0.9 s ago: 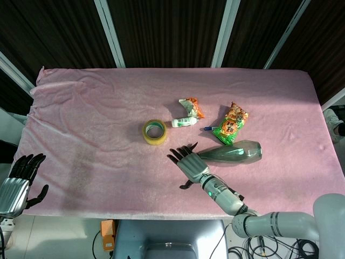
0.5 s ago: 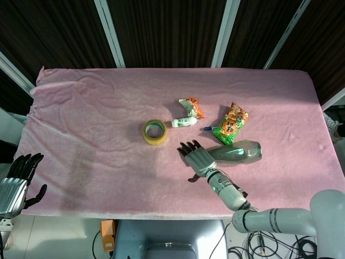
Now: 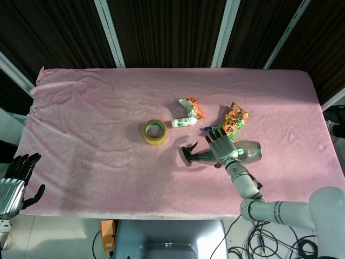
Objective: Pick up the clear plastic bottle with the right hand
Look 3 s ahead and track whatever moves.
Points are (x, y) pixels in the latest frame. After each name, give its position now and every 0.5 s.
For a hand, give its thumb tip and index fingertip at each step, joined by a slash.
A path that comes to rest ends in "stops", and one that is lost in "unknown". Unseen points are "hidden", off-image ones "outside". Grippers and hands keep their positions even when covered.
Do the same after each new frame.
clear plastic spray bottle: (229, 153) (230, 155) (219, 146) (214, 143) (215, 148) (220, 150) (222, 151)
right robot hand: (215, 166)/(206, 137) (212, 163)/(211, 138) (201, 153)/(201, 133) (201, 146)/(204, 132) (206, 148)/(211, 133) (211, 154)/(215, 135) (216, 158)/(221, 134)

